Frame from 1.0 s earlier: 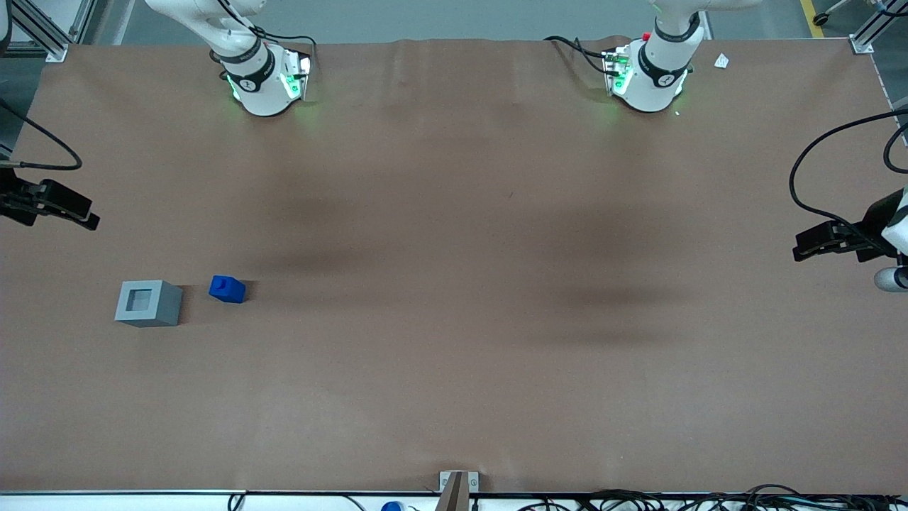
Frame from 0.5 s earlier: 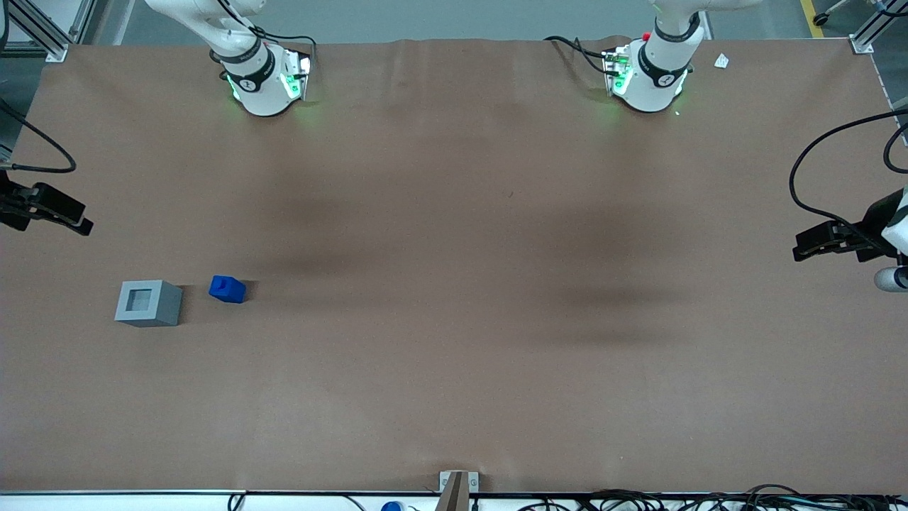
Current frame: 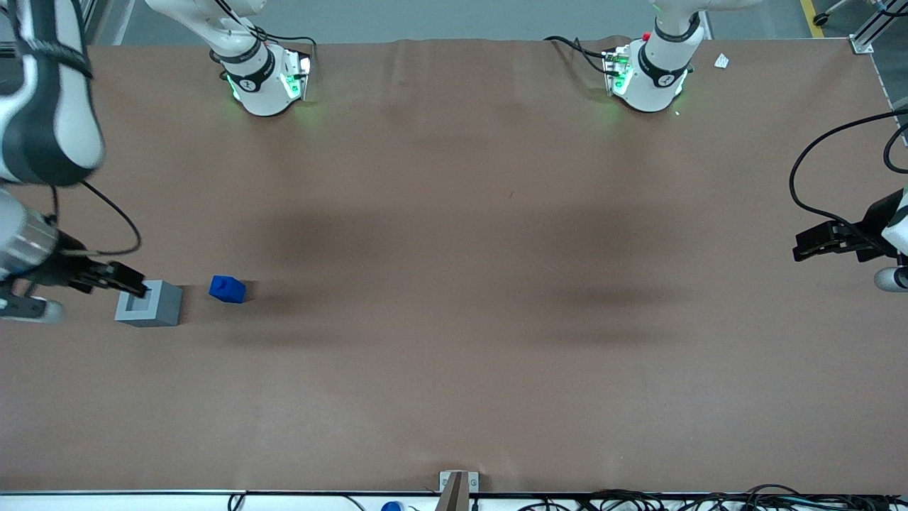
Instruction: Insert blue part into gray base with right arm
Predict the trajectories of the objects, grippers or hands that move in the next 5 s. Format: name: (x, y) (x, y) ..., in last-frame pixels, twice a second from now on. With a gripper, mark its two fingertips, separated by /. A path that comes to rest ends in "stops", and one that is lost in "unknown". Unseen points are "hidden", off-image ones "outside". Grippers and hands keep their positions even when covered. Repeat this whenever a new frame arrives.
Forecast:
blue block part: (227, 290) (227, 290) (227, 290) (227, 290) (227, 290) (230, 291) (226, 292) (189, 295) (142, 295) (110, 293) (105, 293)
gripper: (94, 288)/(143, 292) (158, 301)/(199, 305) (205, 283)/(242, 290) (198, 282)/(234, 289) (205, 283)/(240, 287) (215, 282)/(237, 285) (216, 283)/(236, 286) (173, 287)/(196, 289) (120, 289)/(145, 289) (87, 287)/(113, 286) (88, 286)/(112, 285)

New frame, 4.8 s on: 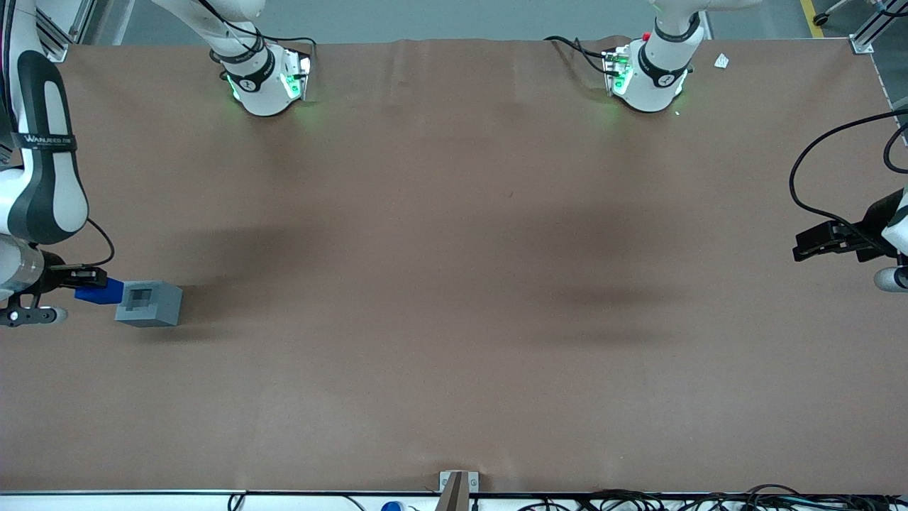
blue block part: (99, 291) (111, 294) (121, 297) (125, 297) stops
gripper: (80, 285)/(105, 284) (94, 287)/(118, 287) (103, 292)/(126, 291) (105, 292)/(128, 291) (109, 291)/(131, 290) (111, 292)/(134, 291) (101, 292)/(139, 291) (73, 282)/(117, 281) (15, 209)/(64, 211) (27, 153)/(79, 156) (82, 141)/(138, 142)

